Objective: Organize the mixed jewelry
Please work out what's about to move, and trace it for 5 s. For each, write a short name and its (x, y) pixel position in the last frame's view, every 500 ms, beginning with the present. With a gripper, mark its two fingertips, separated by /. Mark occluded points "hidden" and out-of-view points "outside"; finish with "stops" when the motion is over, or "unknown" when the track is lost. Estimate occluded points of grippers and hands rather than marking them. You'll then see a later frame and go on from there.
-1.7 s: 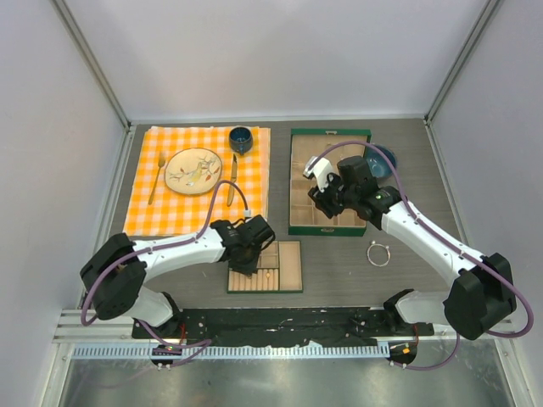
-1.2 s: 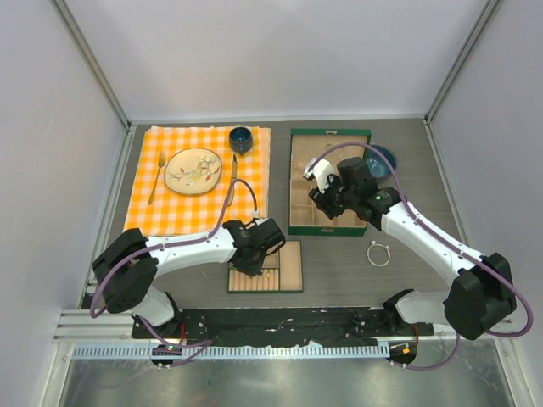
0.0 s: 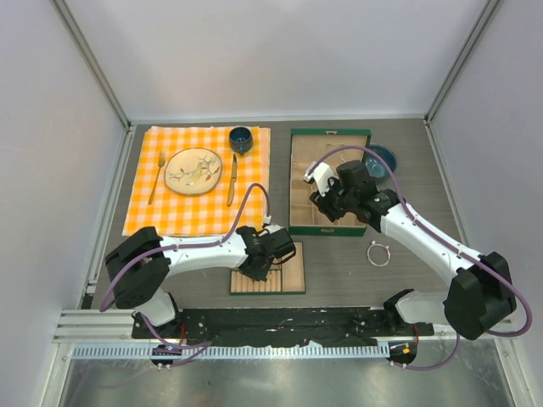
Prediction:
robot's left gripper: (254, 276)/(255, 277) (252, 276)/(257, 278) (254, 274)/(258, 277) (257, 266)/(262, 268) (256, 262)/(261, 264) (252, 267)/(257, 268) (254, 270)/(257, 272) (254, 272)/(256, 273) (256, 275)/(258, 276) (256, 274)/(258, 275) (253, 266)/(256, 267)

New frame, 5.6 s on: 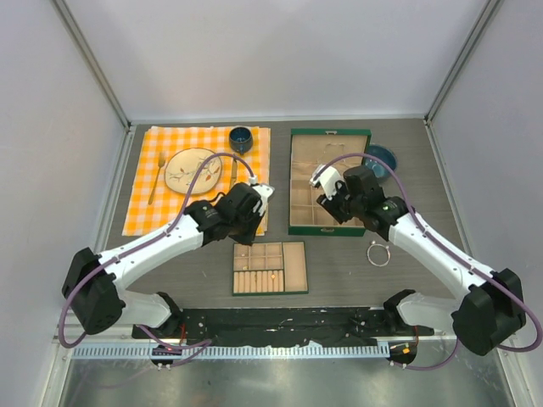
silver bangle bracelet: (378, 254) (378, 254) (378, 254) (378, 254) (378, 254) (378, 254) (378, 253) (379, 225) (362, 203) (345, 199) (329, 194)
robot's left gripper: (252, 236)/(254, 237) (262, 222)/(266, 226) (260, 221)/(270, 233) (251, 212)/(262, 223) (246, 207)/(258, 218) (244, 205)/(256, 215) (242, 203)/(254, 213) (236, 197)/(252, 209) (227, 190)/(249, 203) (222, 188)/(247, 201) (220, 187)/(245, 200)
robot's right gripper: (330, 209)/(338, 199) (370, 217)/(383, 205) (383, 242)/(394, 231) (379, 249)/(389, 238) (378, 250)/(387, 240) (379, 246)/(383, 240) (382, 247)/(383, 246) (387, 226)/(387, 226) (367, 196)/(367, 195) (350, 194)/(351, 193) (336, 189)/(337, 188)

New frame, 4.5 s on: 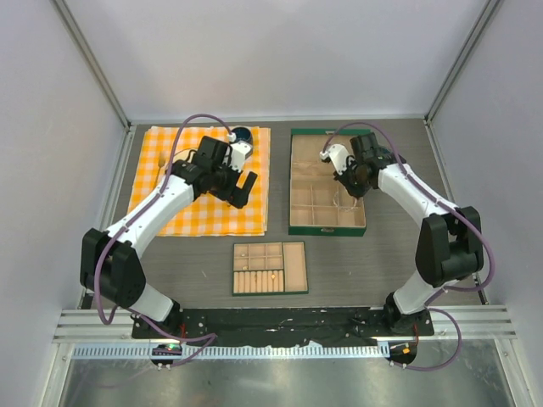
silver bangle bracelet: (344, 199) (329, 194) (325, 195) stops
robot's right gripper: (350, 193)/(350, 193) (336, 189)/(336, 189) (331, 191)/(332, 190) (331, 191)/(332, 191) (332, 191)/(335, 188) (331, 191)/(336, 187) (328, 191)/(336, 184) (333, 194)/(340, 187) (334, 203)/(341, 196) stops

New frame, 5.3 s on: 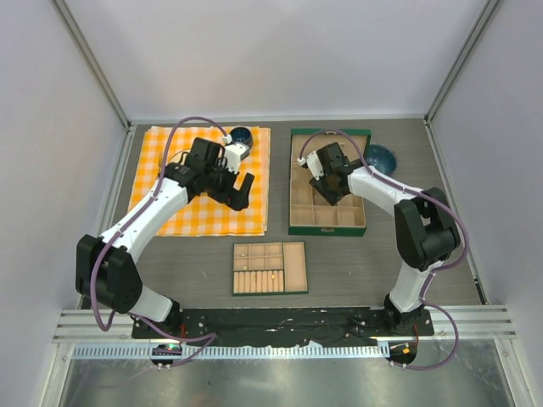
small green jewelry tray with beige compartments: (270, 269) (270, 269) (270, 269) (270, 269) (270, 269) (270, 269) (270, 270) (267, 274) (265, 266) (279, 227) (301, 205)
robot's left gripper: (224, 191)/(248, 204) (223, 204)/(244, 220) (219, 224)/(238, 240) (214, 212)/(236, 228) (199, 185)/(223, 197) (197, 185)/(221, 197) (196, 187)/(219, 198) (196, 185)/(220, 197) (197, 182)/(220, 192) stops
robot's right gripper: (331, 200)/(338, 193) (330, 184)/(339, 176) (321, 219)/(327, 208) (303, 272)/(302, 259) (295, 292)/(293, 280) (290, 296)/(288, 287) (289, 294)/(289, 293) (292, 298)/(292, 297) (289, 290)/(289, 289) (296, 257)/(296, 256) (324, 227)/(325, 226)

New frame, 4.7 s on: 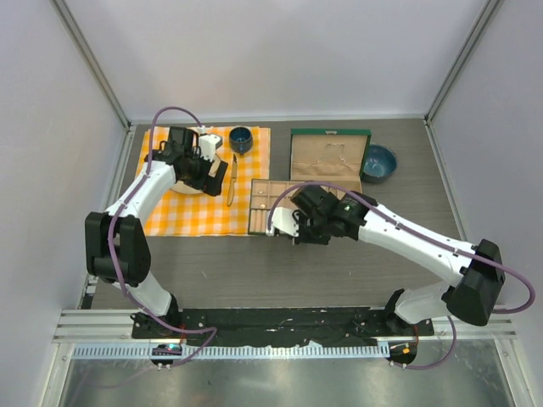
small green jewelry tray with beige compartments: (288, 209) (314, 201) (328, 198) (326, 201) (327, 201) (329, 203) (331, 203) (330, 195) (330, 195) (329, 198) (327, 200)
robot's right gripper: (309, 237)/(309, 236) (336, 220)/(336, 219) (348, 221)/(348, 221) (347, 223)/(347, 222) (350, 222)/(350, 221) (353, 226)/(353, 225) (354, 226)/(354, 225) (350, 218)/(350, 217) (349, 218)/(349, 217) (345, 219)/(345, 218) (346, 221)/(346, 221)

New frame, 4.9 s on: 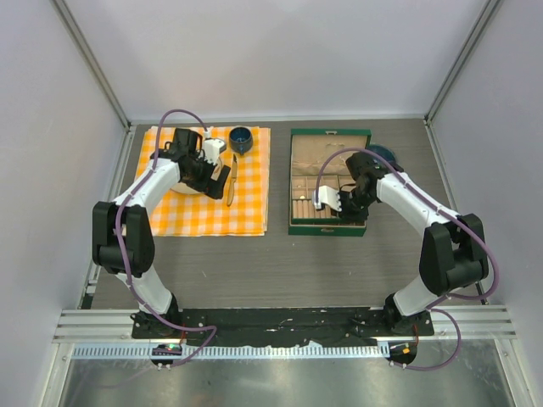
robot's left gripper: (199, 185)/(222, 196) (200, 185)/(222, 196) (200, 186)/(222, 197) (201, 187)/(223, 197) (201, 187)/(223, 197) (201, 187)/(223, 198) (201, 187)/(223, 198) (201, 187)/(223, 198) (203, 188)/(225, 198) (225, 181)/(246, 190) (256, 155)/(273, 167)
robot's right gripper: (346, 221)/(346, 221) (346, 222)/(345, 222) (347, 226)/(347, 225) (347, 226)/(346, 226) (345, 225)/(345, 224) (345, 224)/(345, 223) (345, 223)/(345, 222) (345, 223)/(344, 213) (345, 221)/(346, 206) (352, 199)/(363, 182) (364, 191)/(385, 177)

